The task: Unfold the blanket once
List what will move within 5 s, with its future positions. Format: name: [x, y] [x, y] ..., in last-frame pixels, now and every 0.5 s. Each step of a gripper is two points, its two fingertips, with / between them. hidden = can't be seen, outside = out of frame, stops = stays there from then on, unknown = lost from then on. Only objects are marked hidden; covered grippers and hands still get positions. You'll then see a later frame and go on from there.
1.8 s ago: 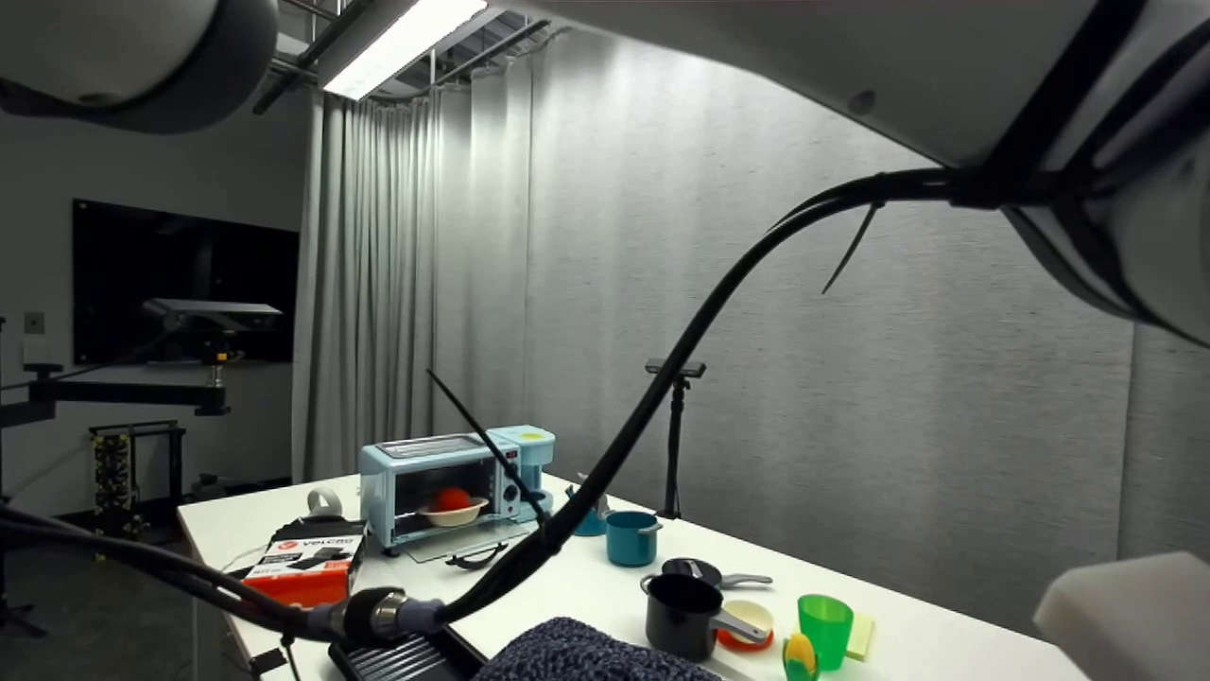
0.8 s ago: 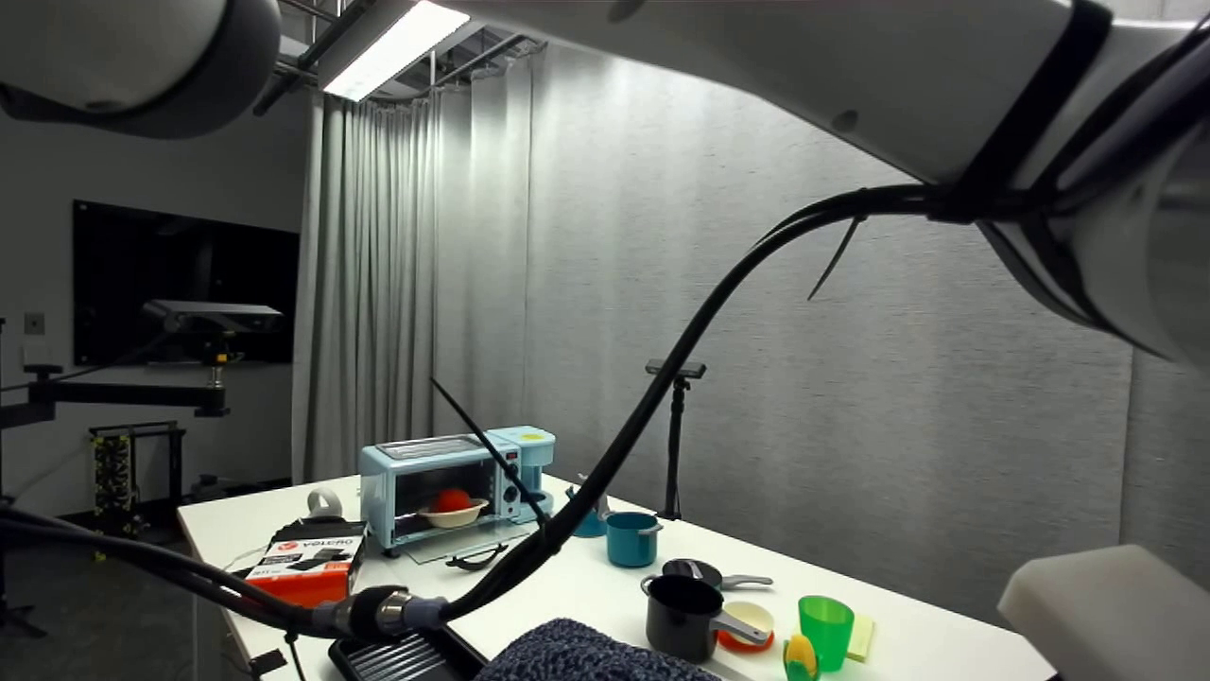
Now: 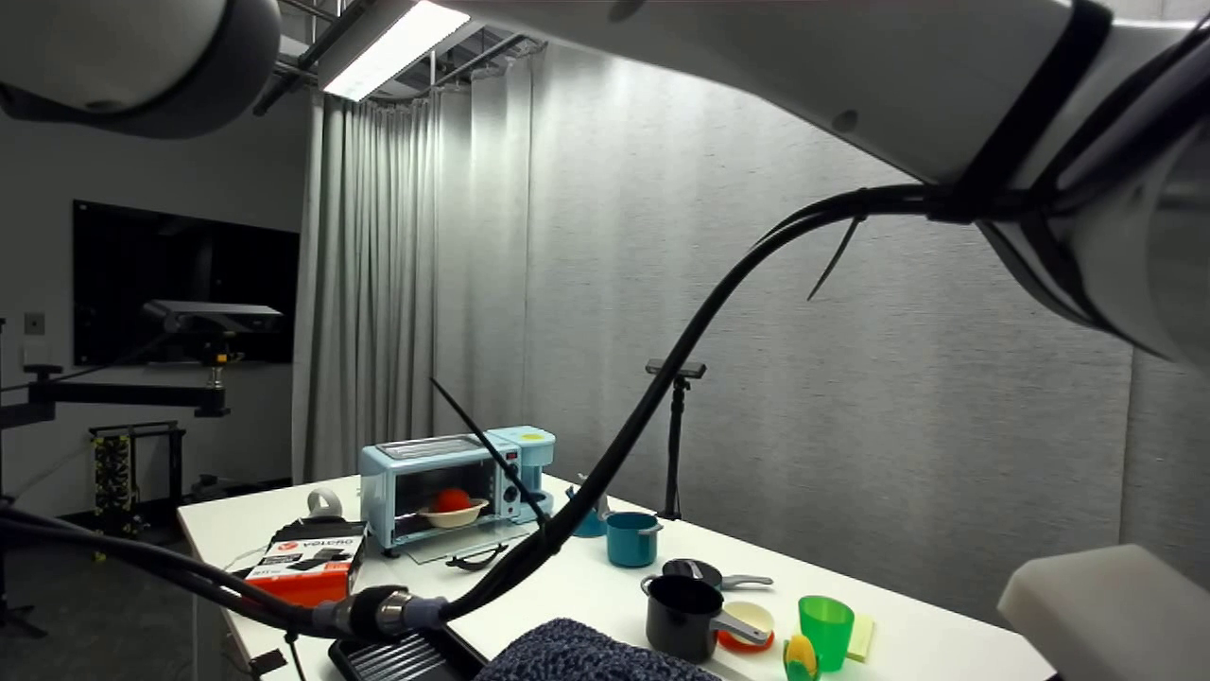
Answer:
dark blue knitted blanket: [582, 656] [582, 656] [582, 656] [582, 656] [582, 656] [582, 656] [582, 656] [582, 656] [577, 656] [568, 656] [550, 656]

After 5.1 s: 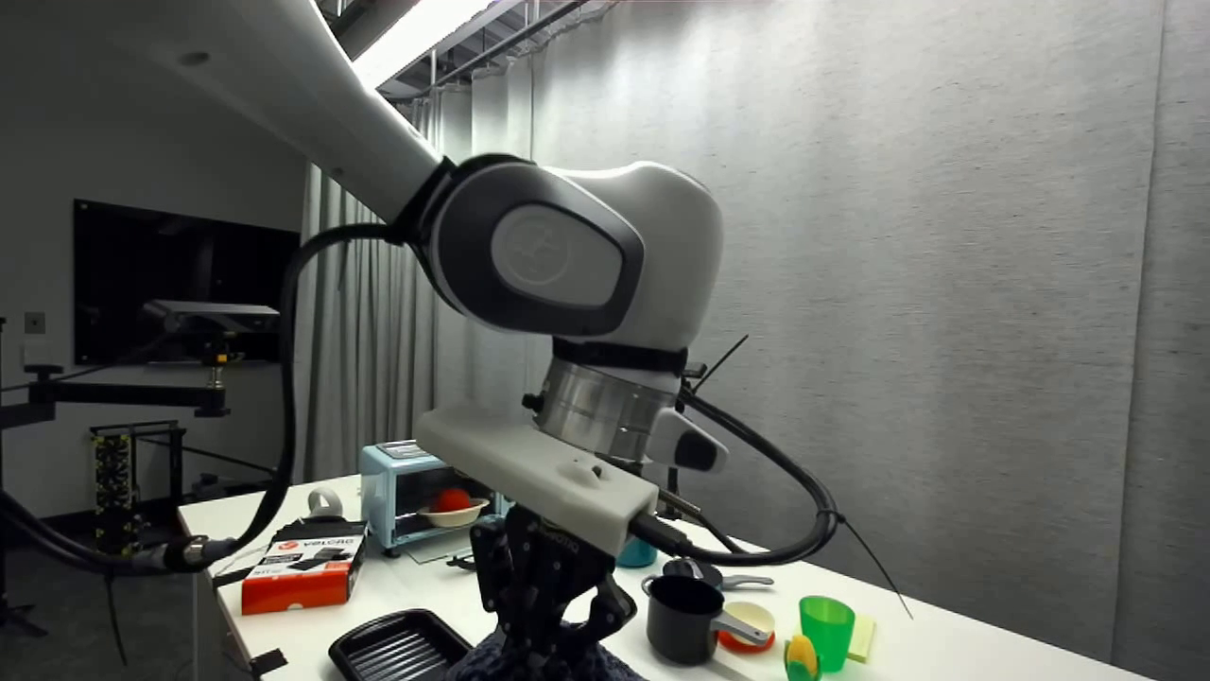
dark blue knitted blanket: [544, 656] [525, 656] [518, 648] [507, 635] [489, 619] [481, 617] [482, 617] [481, 617] [479, 617] [479, 617] [489, 614]
gripper: outside outside [503, 672]/[497, 667] [475, 584]/[470, 582] [446, 547]/[441, 544] [427, 536]/[423, 533] [429, 539]/[425, 536] [450, 535]/[446, 532] [428, 535]/[424, 533] [425, 537]/[421, 535] [441, 535]/[436, 533]

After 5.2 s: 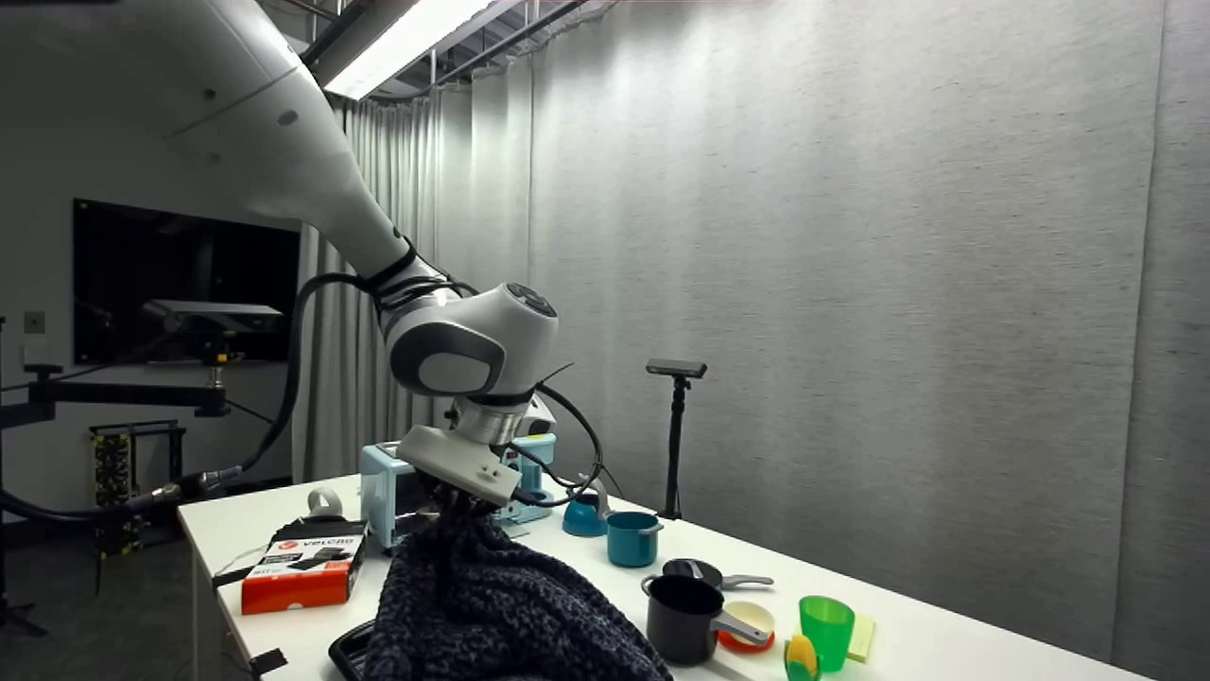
dark blue knitted blanket: [493, 613] [484, 619] [484, 628] stops
gripper: [447, 529]/[443, 528] [427, 538]/[424, 536] [411, 564]/[407, 563] [420, 549]/[395, 539] [442, 522]/[394, 500] [475, 501]/[428, 475] [477, 522]/[435, 483] [460, 575]/[429, 520] [464, 644]/[434, 586] outside/[425, 641] outside/[418, 664]

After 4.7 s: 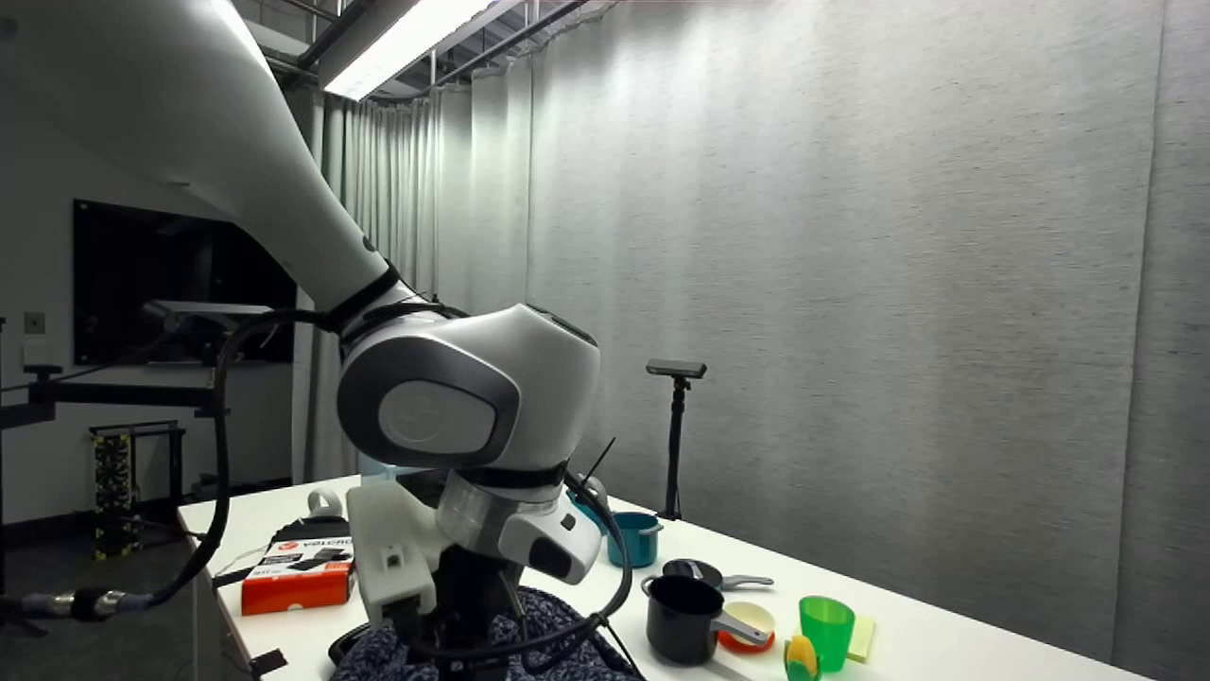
gripper: outside/[419, 665] outside/[418, 662] outside/[424, 676] outside outside outside outside outside [497, 638]/[495, 633] [496, 640]/[494, 635] [481, 578]/[479, 575]

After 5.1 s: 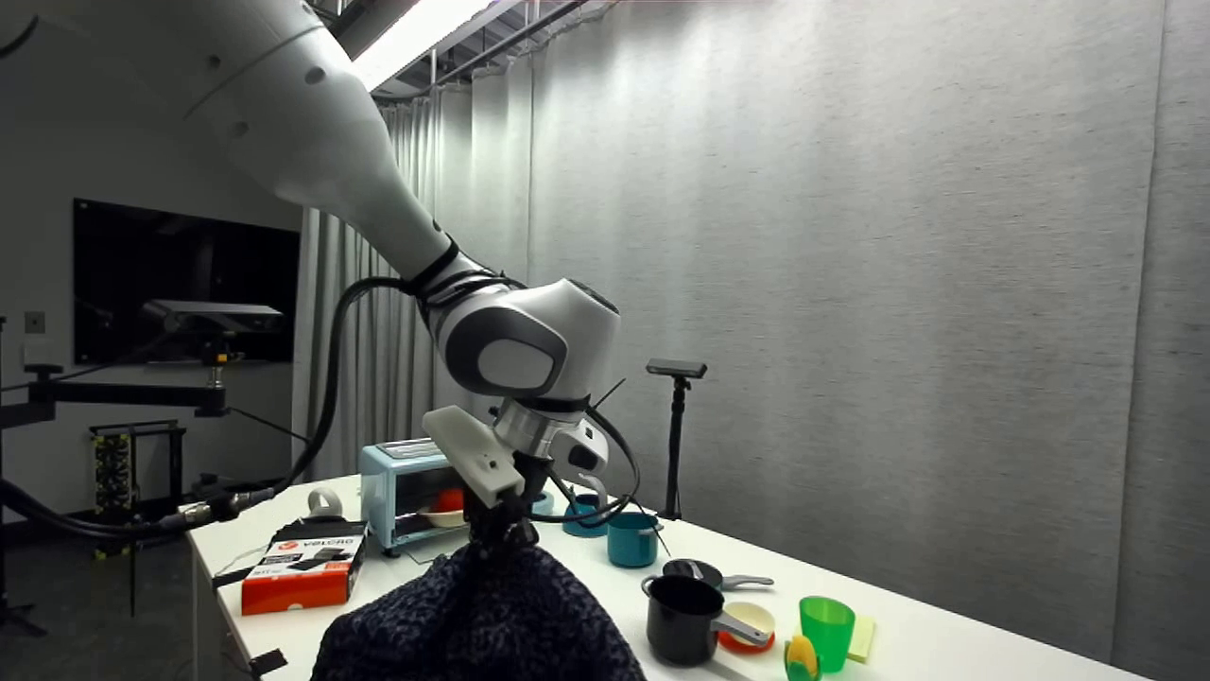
gripper: [476, 570]/[474, 566] [471, 547]/[468, 545] [470, 560]/[467, 558] [471, 561]/[468, 559] [482, 545]/[479, 543] [509, 536]/[506, 534] [526, 554]/[523, 553] [525, 553]/[522, 552] [530, 527]/[502, 517] [536, 501]/[494, 478] [597, 552]/[562, 512]

